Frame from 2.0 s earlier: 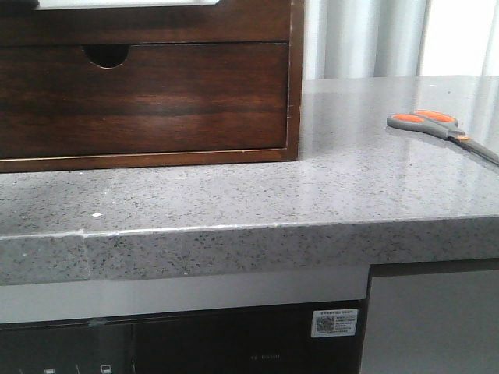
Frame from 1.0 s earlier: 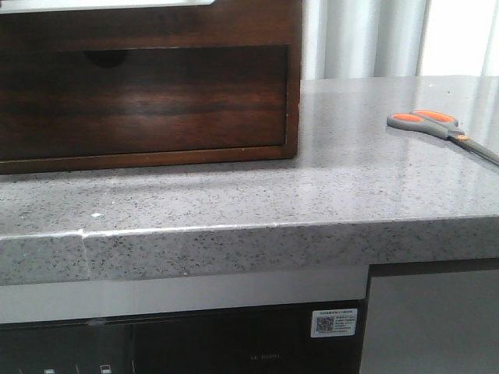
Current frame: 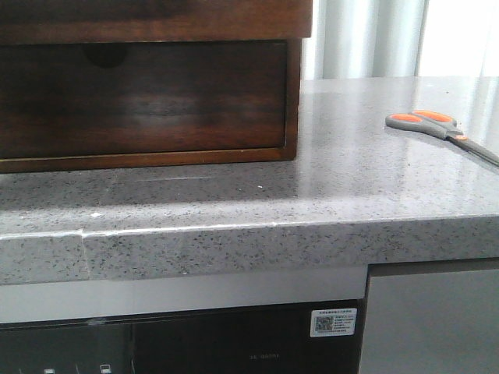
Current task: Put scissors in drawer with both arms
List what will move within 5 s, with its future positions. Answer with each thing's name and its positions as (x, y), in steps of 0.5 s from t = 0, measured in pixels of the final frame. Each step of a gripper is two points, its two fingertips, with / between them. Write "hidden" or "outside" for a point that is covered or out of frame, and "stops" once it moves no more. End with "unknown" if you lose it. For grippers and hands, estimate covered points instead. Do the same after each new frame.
grey and orange scissors: (441, 132) (441, 132) (441, 132) (441, 132) (441, 132) (442, 125) (443, 105) (444, 86) (438, 25) hidden hidden
wooden drawer with white handle: (141, 14) (142, 19) (142, 24) stops
right gripper: outside outside outside outside (460, 95)/(490, 93) (441, 106)/(475, 105) (441, 96)/(471, 95) (440, 86)/(466, 84) (434, 30)/(458, 29) outside outside

